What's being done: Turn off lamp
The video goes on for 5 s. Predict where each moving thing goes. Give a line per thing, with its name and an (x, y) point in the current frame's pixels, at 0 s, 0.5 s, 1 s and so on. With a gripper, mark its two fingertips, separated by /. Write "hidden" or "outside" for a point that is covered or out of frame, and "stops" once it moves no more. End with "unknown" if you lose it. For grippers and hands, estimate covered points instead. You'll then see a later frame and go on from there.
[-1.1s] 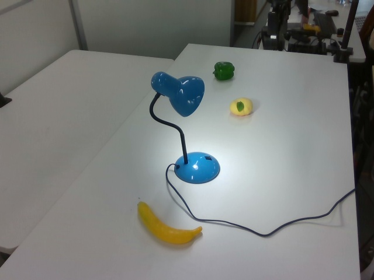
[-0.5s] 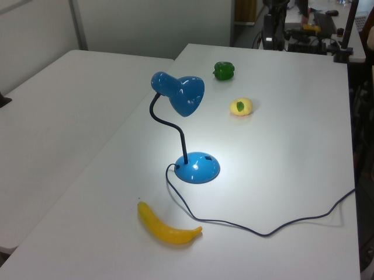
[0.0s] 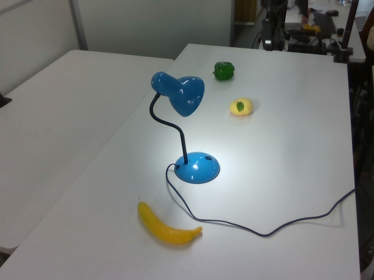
gripper: (276, 41)/(270, 50) (273, 48)/(273, 48) (266, 56)/(266, 56) (250, 82)/(250, 82) (234, 109)/(234, 109) (222, 123)/(222, 124) (215, 140)/(215, 140) (215, 150)/(215, 150) (209, 156)/(209, 156) (210, 156)/(210, 157) (213, 158)/(213, 158)

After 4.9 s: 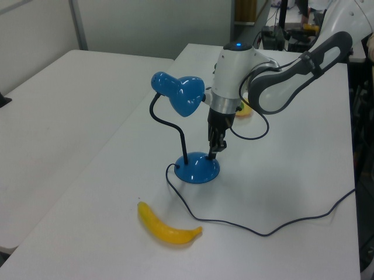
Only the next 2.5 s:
gripper: (212, 157)/(212, 158) (229, 160)/(229, 160) (246, 124)/(246, 125) (261, 75)/(261, 75) (277, 46)/(276, 46) (282, 36)/(275, 45)

